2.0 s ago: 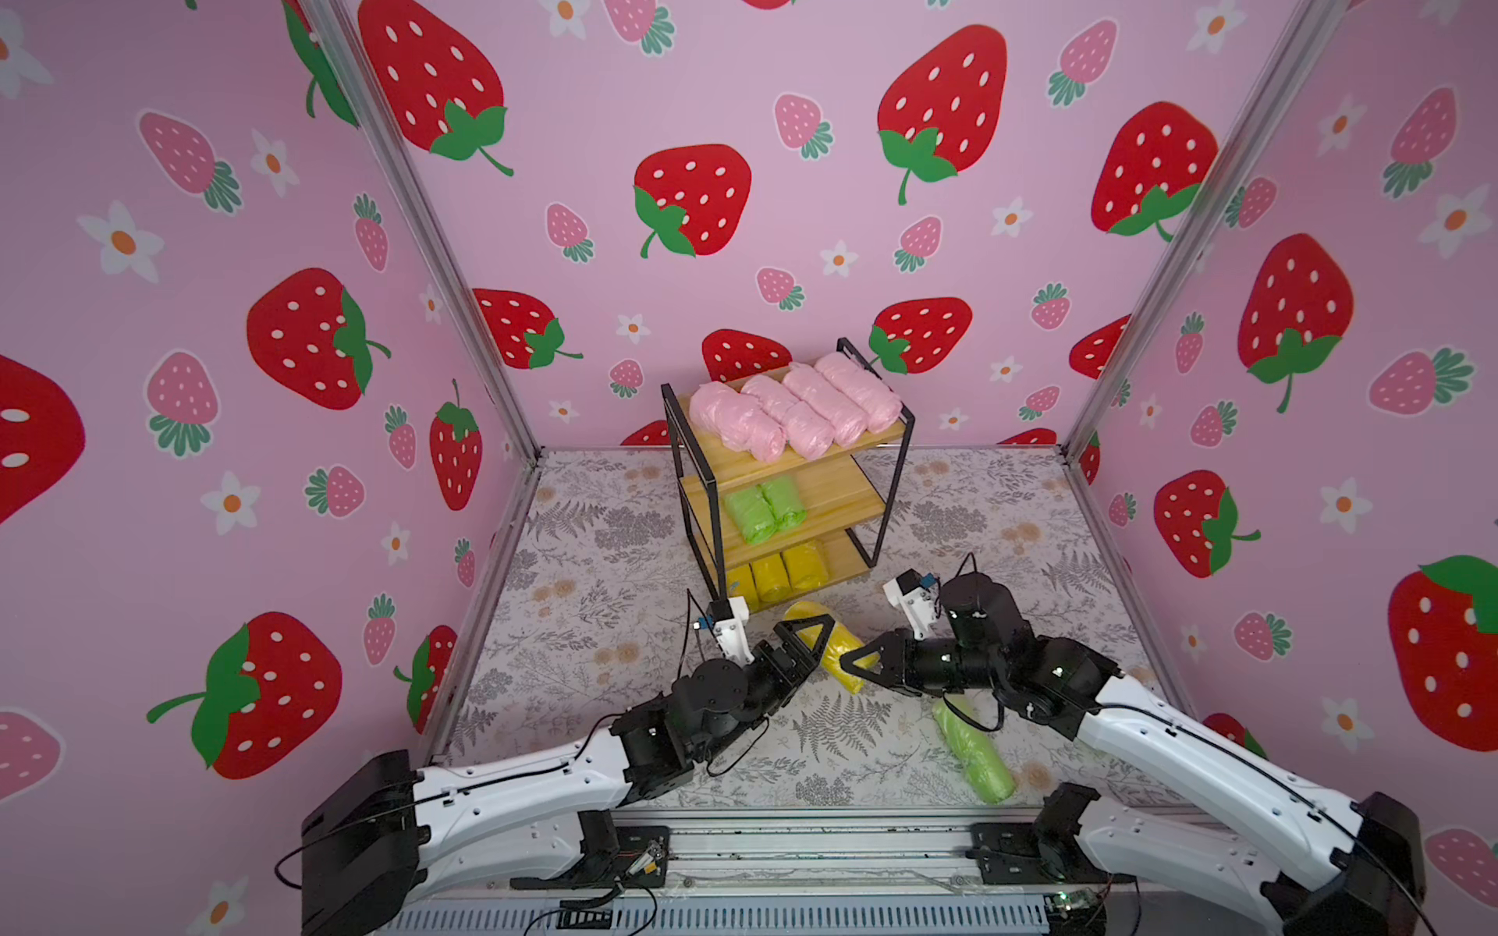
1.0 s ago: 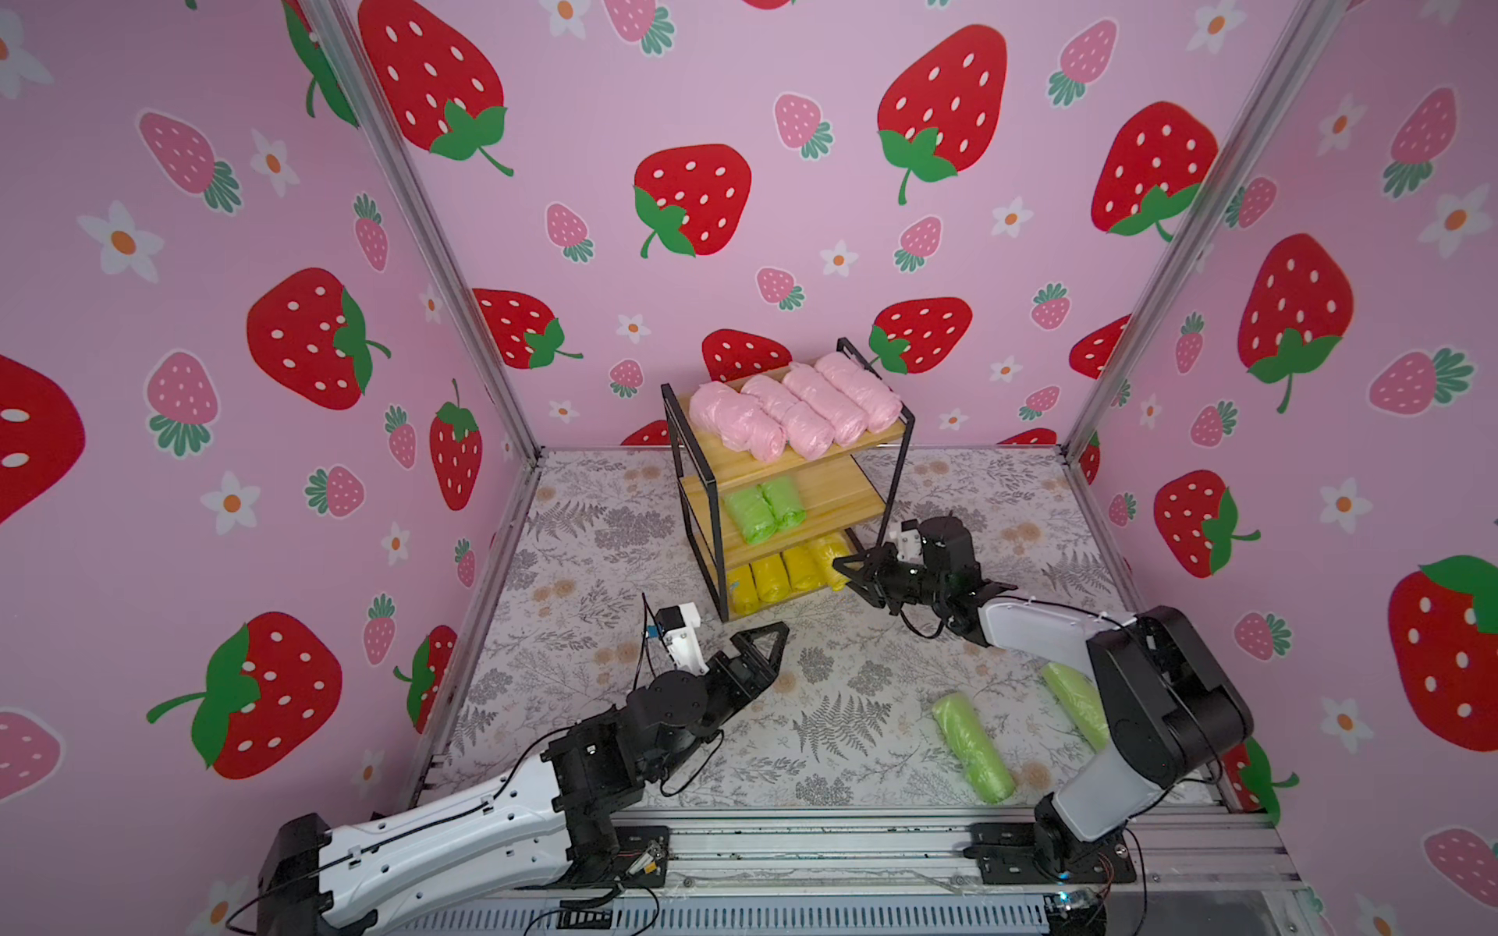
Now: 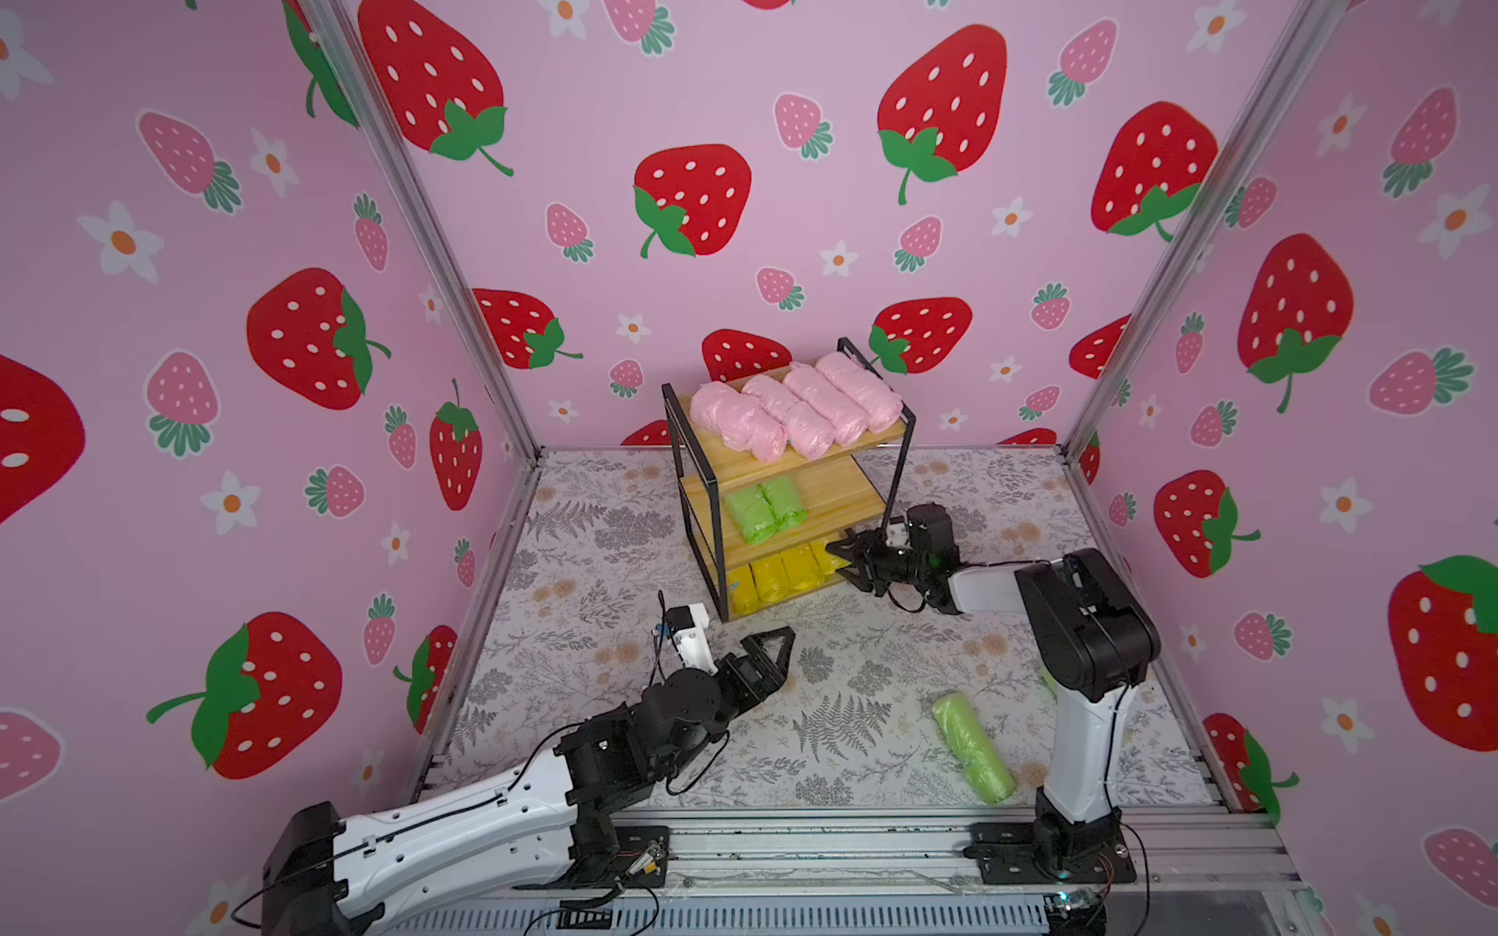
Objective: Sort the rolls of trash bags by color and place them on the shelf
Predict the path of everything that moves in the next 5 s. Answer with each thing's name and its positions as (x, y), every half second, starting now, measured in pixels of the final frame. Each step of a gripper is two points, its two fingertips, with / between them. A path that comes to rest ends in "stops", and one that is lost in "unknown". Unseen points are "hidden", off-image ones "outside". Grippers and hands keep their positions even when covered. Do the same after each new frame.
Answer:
green trash bag roll: (974, 746) (974, 746) (974, 746) (974, 746) (977, 752) (983, 762) (982, 766) (977, 768) (967, 763) (935, 724) (903, 688)
robot's left gripper: (756, 657)/(792, 633) (757, 657)/(794, 632) (762, 657)/(801, 634) (768, 661)/(809, 640) (776, 665)/(818, 645) (779, 667)/(820, 647) (785, 668)/(828, 649) (789, 669)/(833, 649) (791, 671)/(834, 651) (798, 671)/(841, 652) (842, 651)/(874, 644)
robot's right gripper: (828, 545)/(834, 564) (836, 545)/(850, 584) (862, 562)/(888, 599) (912, 652)/(962, 684) (922, 722)/(987, 741) (941, 743)/(1007, 759) (955, 759)/(1026, 774) (958, 784)/(1018, 796) (958, 783)/(998, 790) (953, 761)/(972, 764) (892, 709)/(908, 710)

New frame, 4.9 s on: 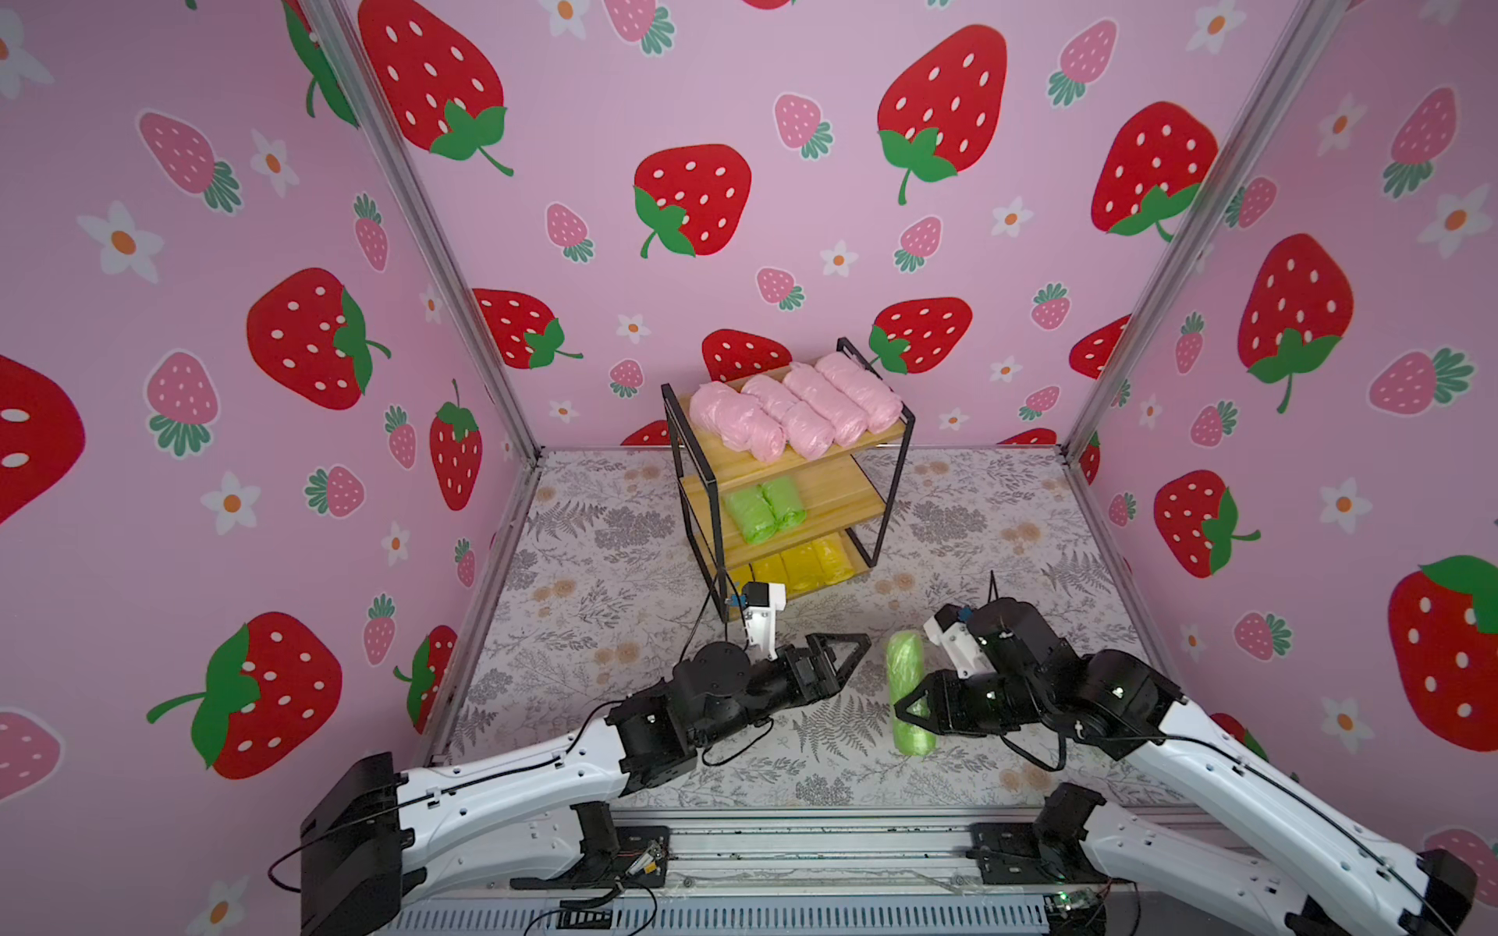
green trash bag roll: (910, 693) (880, 674) (870, 676) (865, 676) (862, 676) (826, 674) (809, 669) (801, 664) (803, 663) (816, 645) (833, 550)
robot's left gripper: (834, 652)/(868, 642) (858, 662)/(890, 659) (862, 654)/(885, 652) (859, 649)/(870, 647) (859, 648)/(867, 647) (813, 654)/(820, 647) (792, 646)/(797, 637) (788, 648)/(794, 640) (785, 648)/(790, 639) (773, 657)/(786, 628) (752, 669)/(773, 639)
robot's right gripper: (899, 713)/(916, 715) (871, 695)/(883, 696) (866, 699)/(876, 699) (862, 701)/(871, 701) (852, 696)/(875, 699) (862, 674)/(894, 683) (832, 688)/(867, 698) (810, 711)/(844, 716) (807, 709)/(823, 710) (826, 701)/(843, 703) (836, 592)/(852, 596)

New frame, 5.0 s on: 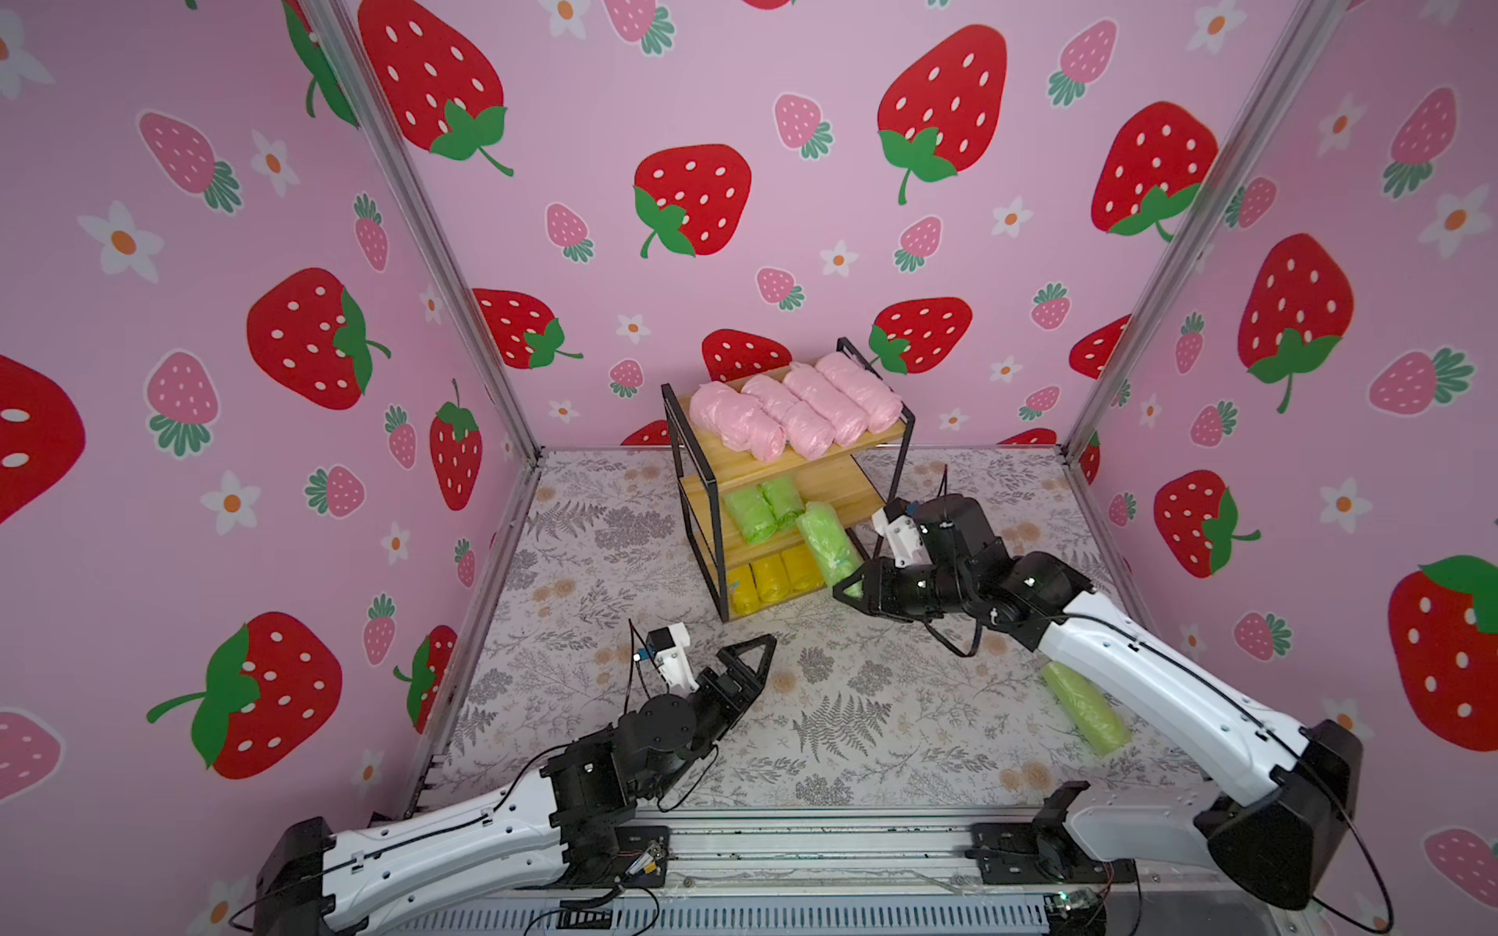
green trash bag roll: (833, 550) (827, 528) (822, 507) (819, 498) (825, 504) stops
robot's left gripper: (752, 669)/(773, 639) (752, 668)/(775, 640) (749, 666)/(773, 640) (748, 667)/(772, 641) (749, 668)/(776, 643) (750, 669)/(777, 643) (751, 669)/(779, 643) (753, 669)/(782, 644) (762, 669)/(794, 645) (774, 662)/(809, 639) (785, 665)/(825, 647)
robot's right gripper: (836, 592)/(852, 596) (819, 537)/(833, 544) (816, 518)/(830, 527) (809, 515)/(834, 531) (812, 520)/(843, 538) (821, 537)/(851, 555) (818, 534)/(852, 552) (828, 531)/(859, 548) (833, 564)/(861, 582) (879, 594)/(915, 607) (1018, 632)/(1074, 681)

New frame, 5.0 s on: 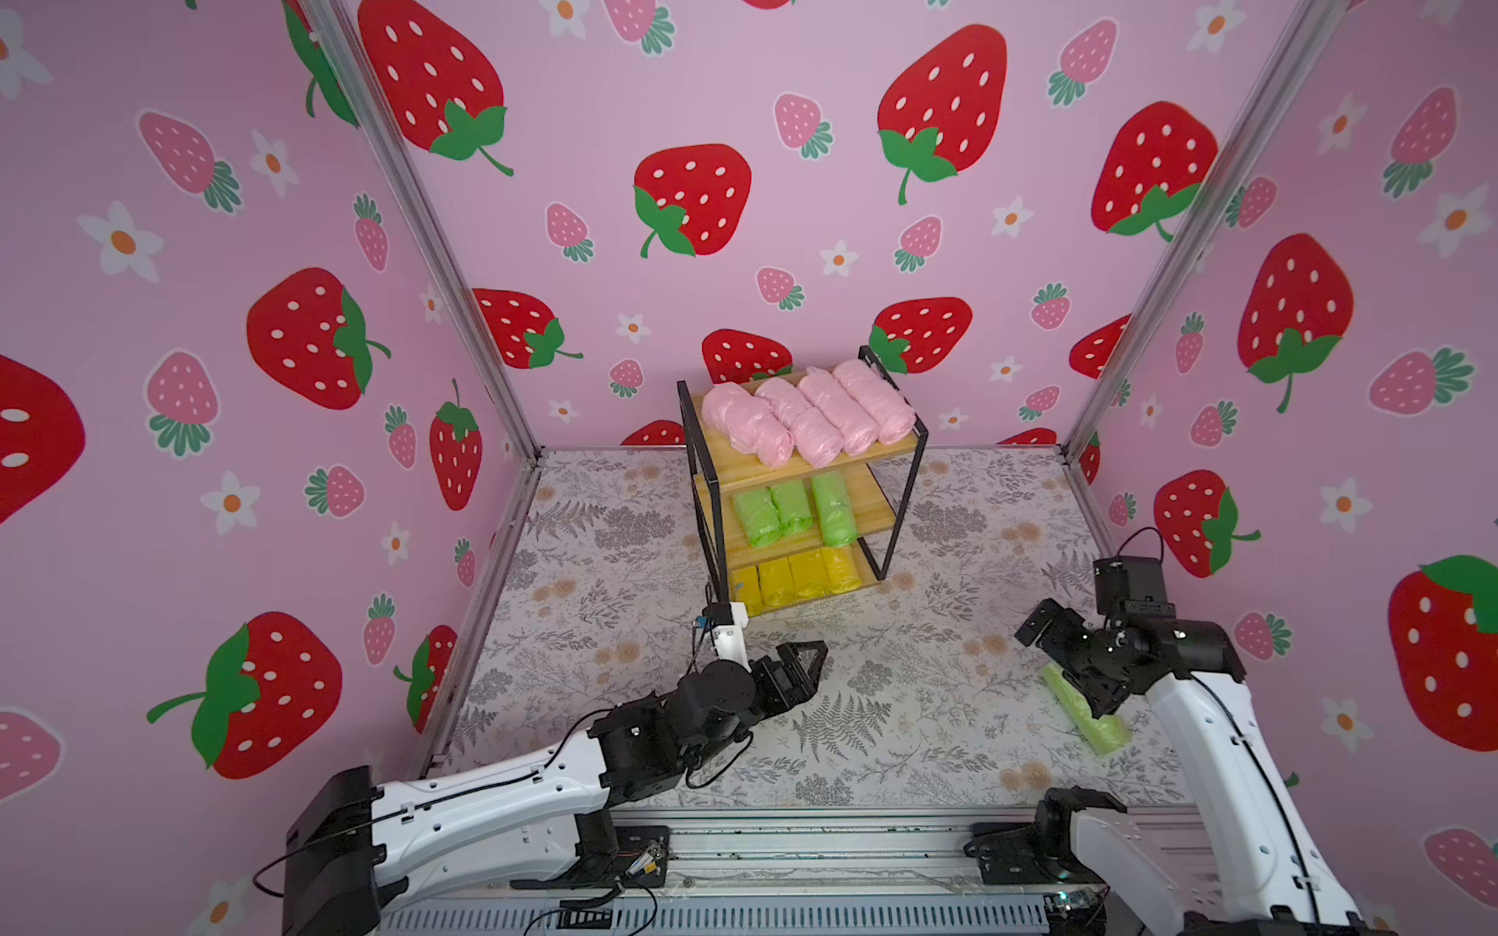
green trash bag roll: (1084, 704) (1084, 704) (1082, 709) (1077, 725) (1078, 707) (1062, 635) (990, 608) (957, 620) (943, 657) (928, 688) (912, 698)
robot's left gripper: (785, 665)/(825, 647) (783, 662)/(822, 648) (818, 695)/(860, 686) (852, 683)/(894, 680) (850, 691)/(893, 689) (838, 681)/(879, 680) (827, 669)/(864, 675) (852, 662)/(877, 675) (851, 627)/(867, 648) (880, 631)/(904, 639) (888, 630)/(905, 635)
robot's right gripper: (1018, 632)/(1074, 681) (1020, 622)/(1088, 633) (1042, 648)/(1102, 652) (1041, 713)/(1088, 709) (1056, 699)/(1085, 699) (1046, 607)/(1074, 609) (976, 577)/(989, 586) (939, 589)/(934, 589) (917, 626)/(910, 624) (904, 663)/(897, 658) (884, 674)/(879, 670)

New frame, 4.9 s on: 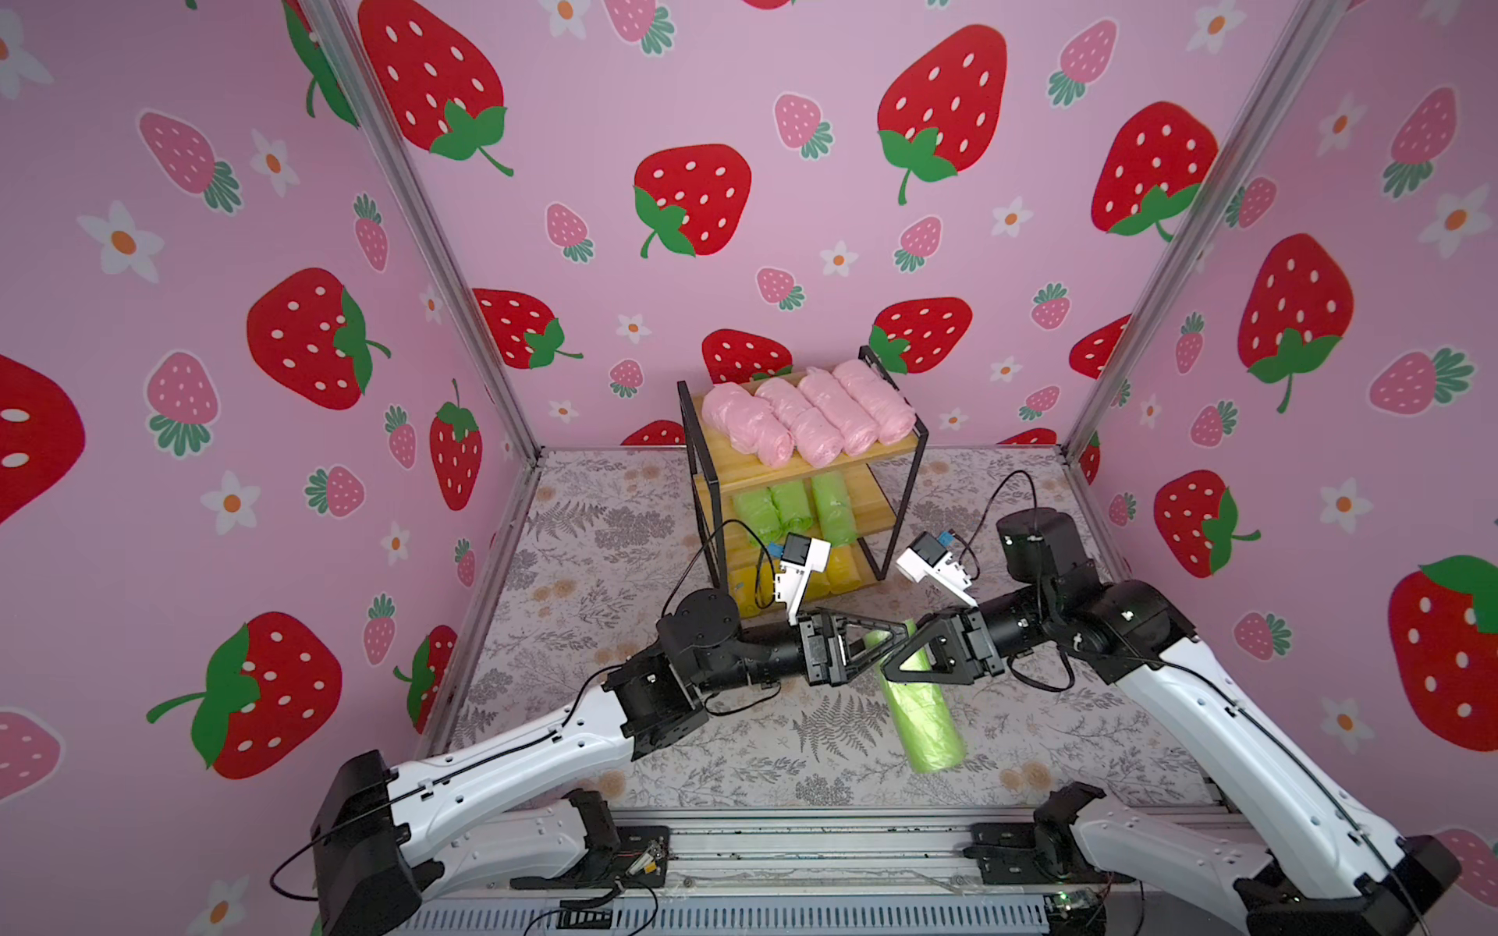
green trash bag roll: (915, 697) (901, 702) (894, 704) (885, 700) (864, 693) (835, 709) (805, 691) (786, 672) (777, 666) stops
robot's left gripper: (886, 628)/(906, 634) (891, 631)/(901, 634) (889, 631)/(896, 632) (870, 628)/(877, 628) (843, 636)/(854, 630) (816, 680)/(832, 673) (782, 643)/(796, 636) (743, 634)/(752, 622) (737, 632)/(745, 619) (734, 629)/(741, 617) (723, 640)/(742, 608)
robot's right gripper: (888, 673)/(882, 669) (874, 679)/(869, 674) (865, 679)/(863, 674) (852, 672)/(853, 669) (835, 662)/(844, 666) (848, 634)/(864, 645) (879, 633)/(900, 649) (823, 663)/(849, 679) (782, 669)/(803, 684) (774, 677)/(789, 689) (779, 681)/(784, 683)

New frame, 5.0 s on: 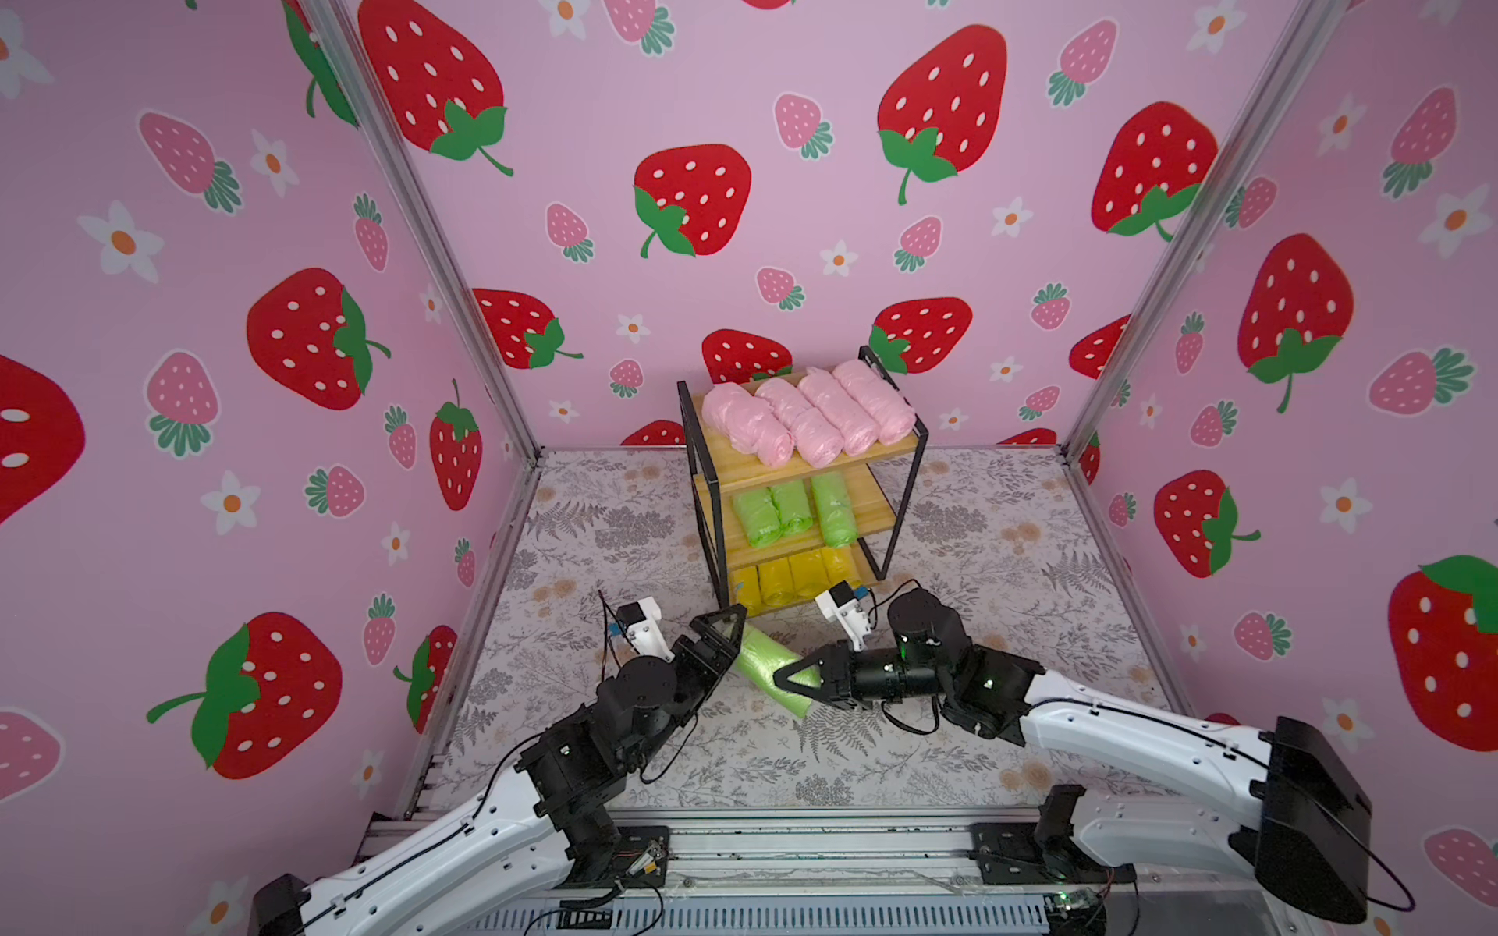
green trash bag roll: (775, 667) (850, 576) (870, 514) stops
robot's left gripper: (723, 640)/(742, 608) (692, 651)/(718, 617) (691, 651)/(717, 619) (691, 651)/(717, 620) (691, 654)/(721, 621) (691, 658)/(725, 626) (681, 641)/(729, 615) (572, 612)/(631, 581) (555, 577)/(613, 549) (566, 582)/(623, 560) (570, 569)/(627, 553)
robot's right gripper: (779, 681)/(784, 683) (851, 587)/(859, 592) (873, 518)/(879, 526) (862, 502)/(867, 512) (852, 486)/(870, 515) (860, 511)/(883, 543) (877, 521)/(912, 559) (958, 562)/(1014, 555) (1028, 552)/(1090, 570) (985, 579)/(1040, 590) (981, 572)/(1036, 580)

